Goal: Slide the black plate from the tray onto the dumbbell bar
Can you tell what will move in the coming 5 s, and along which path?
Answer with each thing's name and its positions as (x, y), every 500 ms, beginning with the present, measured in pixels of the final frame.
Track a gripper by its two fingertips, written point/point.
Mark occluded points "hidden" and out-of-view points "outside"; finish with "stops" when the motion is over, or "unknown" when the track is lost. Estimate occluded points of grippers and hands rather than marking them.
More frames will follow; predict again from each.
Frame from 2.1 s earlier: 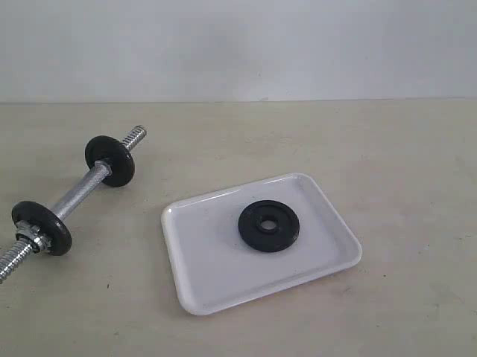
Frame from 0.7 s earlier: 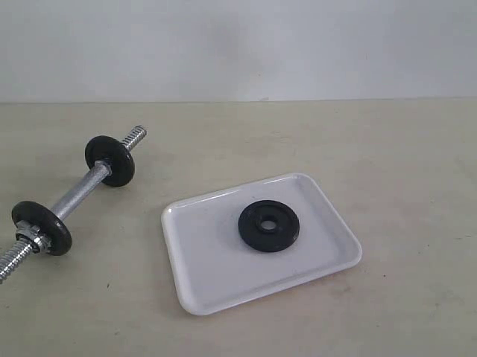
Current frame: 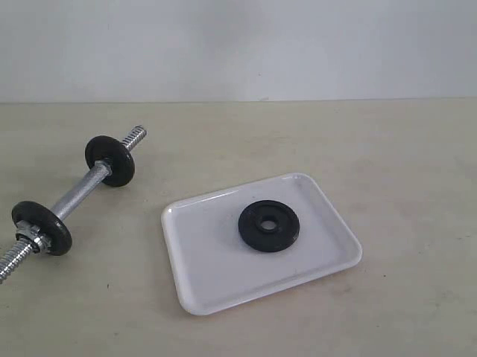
robot's left gripper: outside outside outside outside outside outside outside outside outside (17, 102)/(20, 103) (11, 110)/(32, 114)
robot's right gripper: outside outside outside outside outside outside outside outside outside (459, 25)/(463, 23) (396, 43)/(400, 41)

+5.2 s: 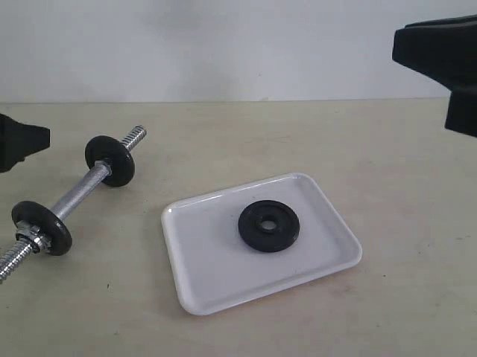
chrome dumbbell bar with two plates: (77, 194) (77, 194) (77, 194) (77, 194) (77, 194) (75, 193) (73, 192) (73, 192) (78, 194) (93, 200) (94, 204)
robot's left gripper: (2, 127)/(43, 135) (40, 154)/(76, 160) (78, 166)/(112, 176) (66, 161)/(100, 174) (76, 186)/(108, 194) (74, 194)/(105, 203) (74, 195)/(101, 203) (74, 195)/(101, 203) (87, 198)/(101, 202) (106, 204)/(119, 207) (114, 204)/(127, 209)
robot's right gripper: (395, 43)/(399, 41) (388, 48)/(391, 46) (385, 50)/(388, 48) (387, 49)/(390, 47) (386, 49)/(389, 47) (386, 49)/(389, 47) (387, 49)/(390, 47) (387, 49)/(390, 47) (387, 49)/(390, 47) (394, 44)/(397, 42) (395, 43)/(399, 41)

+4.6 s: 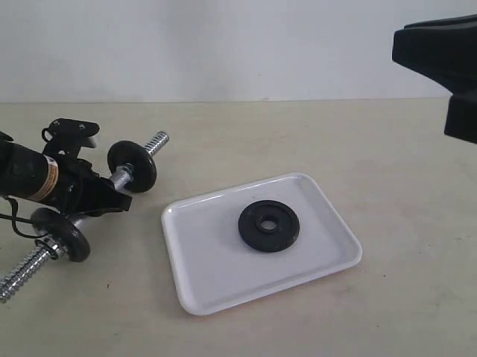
chrome dumbbell bar with two plates: (96, 201) (93, 205) (91, 204) (90, 198) (89, 196) (89, 196) (89, 196) (90, 196) (91, 196) (81, 206) (68, 218)
robot's left gripper: (110, 205)/(123, 208) (112, 206)/(125, 210) (103, 191)/(116, 197) (107, 186)/(118, 193) (105, 180)/(117, 187) (105, 180)/(117, 187) (105, 180)/(117, 187) (105, 180)/(117, 187) (107, 180)/(119, 187) (88, 214)/(98, 225) (73, 211)/(84, 223)
robot's right gripper: (394, 44)/(398, 42) (396, 43)/(399, 41) (395, 43)/(399, 41) (366, 72)/(369, 70) (396, 61)/(399, 61) (410, 55)/(411, 54) outside outside (458, 215)/(458, 215) (406, 211)/(406, 211) (358, 211)/(358, 211)

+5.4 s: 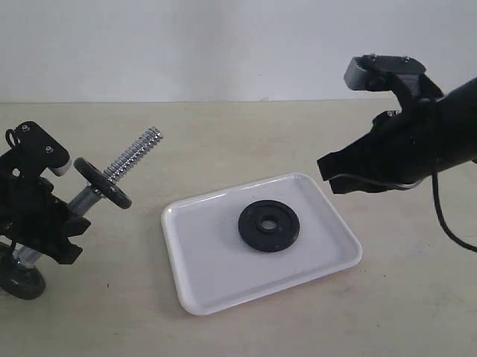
robot's right gripper: (332, 185)/(332, 185) (264, 208)/(313, 192) (263, 222)/(303, 206) (255, 238)/(300, 219) (245, 240)/(288, 215) (255, 241)/(297, 212) (251, 242)/(301, 208) (248, 238)/(299, 206) (252, 251)/(302, 218) (255, 252)/(300, 225) (254, 252)/(300, 226)

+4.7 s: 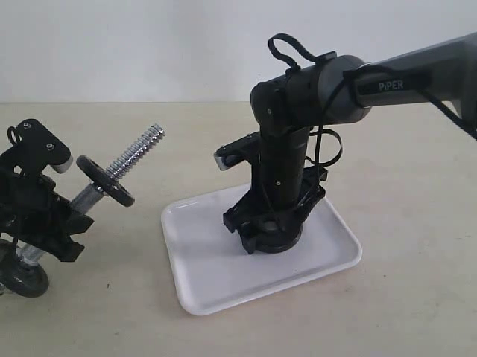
black weight plate: (272, 227) (272, 227) (261, 229) (260, 215) (261, 208) (264, 227) (266, 242) (264, 241) (262, 237) (258, 226) (257, 222)
robot's right gripper: (255, 252)/(300, 226) (254, 252)/(300, 225) (237, 247)/(283, 222) (233, 229)/(281, 205) (234, 225)/(282, 200) (235, 229)/(284, 204) (243, 262)/(290, 237) (241, 259)/(286, 233) (239, 255)/(286, 231) (232, 237)/(278, 212) (236, 246)/(281, 221)

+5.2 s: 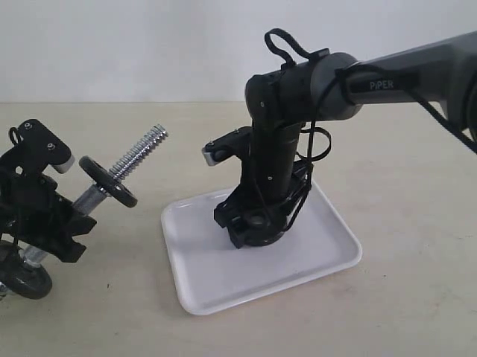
robot's right gripper: (239, 241)/(282, 214) (236, 236)/(278, 209) (232, 231)/(279, 209) (229, 233)/(277, 214) (225, 233)/(280, 209) (225, 225)/(278, 200) (227, 230)/(279, 204) (234, 240)/(286, 212) (238, 245)/(290, 217) (236, 242)/(285, 211) (228, 231)/(277, 201)

